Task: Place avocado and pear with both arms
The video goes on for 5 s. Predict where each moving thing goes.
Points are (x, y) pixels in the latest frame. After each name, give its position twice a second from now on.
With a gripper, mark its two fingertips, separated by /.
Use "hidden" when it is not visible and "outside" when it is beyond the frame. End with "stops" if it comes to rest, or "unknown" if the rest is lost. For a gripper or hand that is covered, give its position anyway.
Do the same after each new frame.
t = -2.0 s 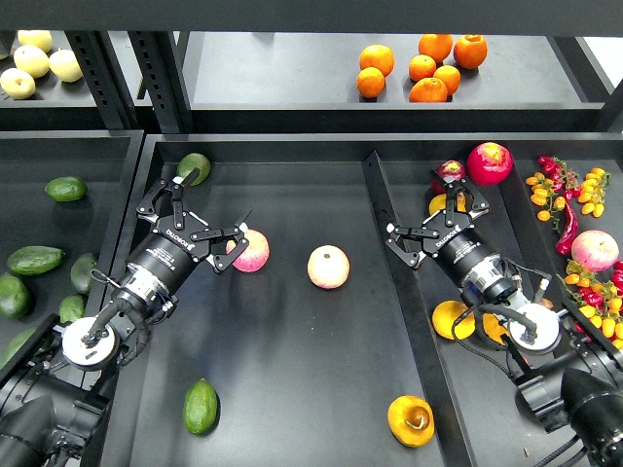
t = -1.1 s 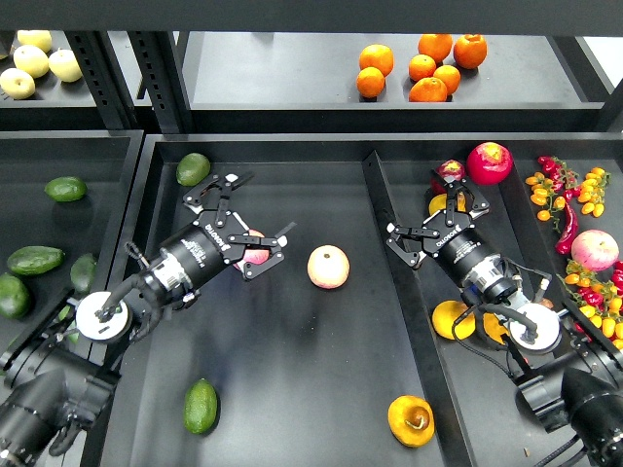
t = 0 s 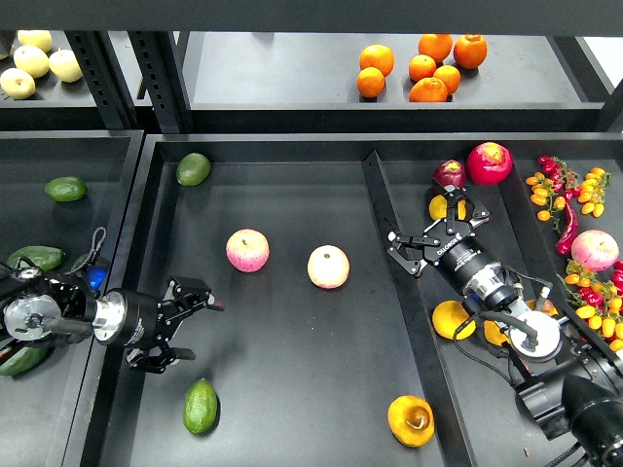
green avocado: (201, 407) (201, 407) (201, 407) (201, 407) (201, 408) (203, 405) (189, 366) (145, 322) (85, 288) (58, 296) (36, 309)
left gripper: (223, 307)/(194, 356) (208, 359)/(165, 395) (220, 380)/(175, 410) (229, 390)/(184, 418) (231, 393)/(186, 420) (216, 393)/(190, 407) (197, 354)/(174, 366) (154, 310)/(131, 324) (92, 276)/(68, 293) (64, 283)/(41, 301) (40, 295)/(19, 312)

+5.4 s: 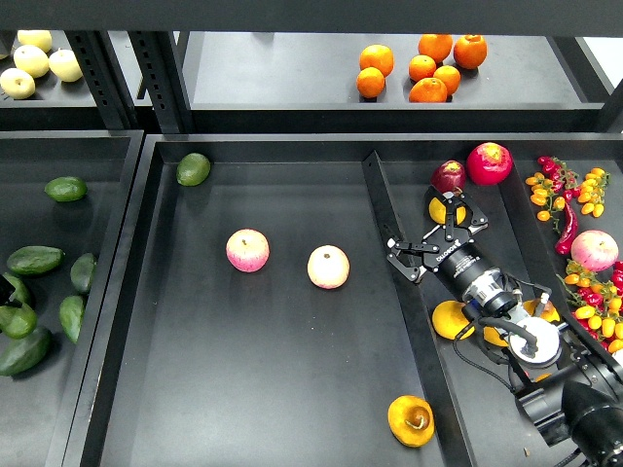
green avocado: (17, 319) (18, 323) (45, 299) (52, 295) stops
left gripper: (20, 305)/(0, 322) (18, 302)/(0, 329) (19, 299)/(0, 332) (22, 298)/(0, 333) (53, 265)/(38, 309) (118, 210)/(123, 257) (177, 195)/(197, 248) (190, 204)/(224, 244) (194, 208)/(234, 242) (197, 212)/(238, 246) (194, 214)/(236, 246)
right gripper: (430, 185)/(384, 226) (430, 185)/(384, 226) (430, 185)/(384, 226) (430, 185)/(384, 226) (430, 185)/(384, 226) (429, 185)/(383, 226) (429, 186)/(383, 227) (429, 187)/(383, 228) (419, 195)/(380, 241) (386, 218)/(370, 278) (404, 263)/(403, 325)

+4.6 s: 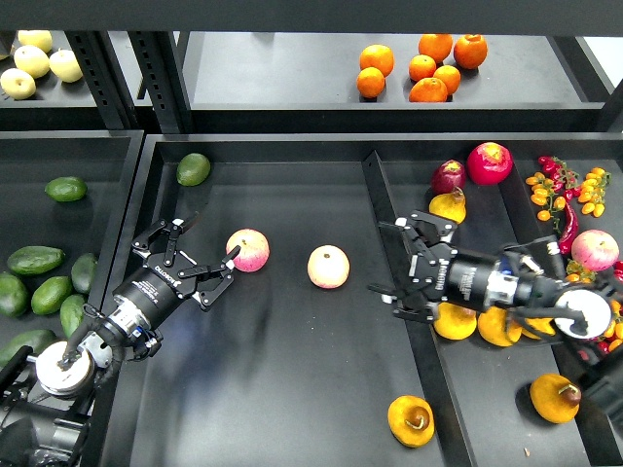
yellow pear: (411, 420) (411, 420) (411, 420) (410, 420) (410, 420) (409, 419) (398, 409) (394, 395) (409, 344) (459, 358) (493, 384)
right gripper: (379, 224)/(368, 287) (411, 276)/(414, 337) (436, 340)/(455, 399) (426, 359)/(446, 417) (411, 373)/(432, 429) (396, 386)/(419, 442) (391, 396)/(403, 427) (392, 385)/(398, 412) (411, 333)/(414, 361) (459, 347)/(462, 374) (491, 371)/(495, 399)

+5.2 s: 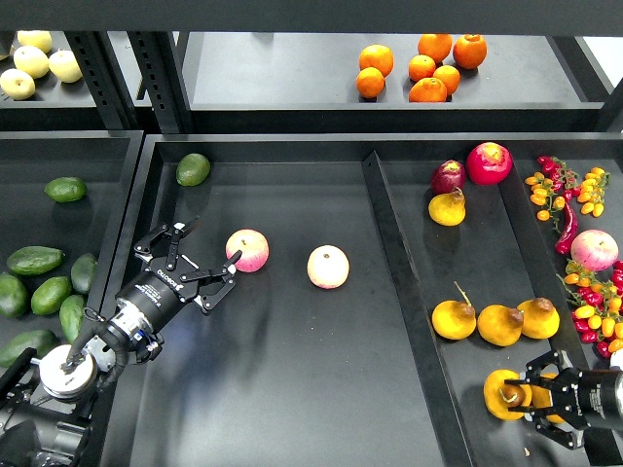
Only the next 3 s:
yellow pear: (507, 394) (511, 407) stops
right gripper: (504, 381)/(508, 410) (508, 392)/(515, 427) (519, 350)/(519, 407) (487, 290)/(475, 351) (427, 224)/(401, 279) (396, 174)/(358, 221) (419, 176)/(377, 220)

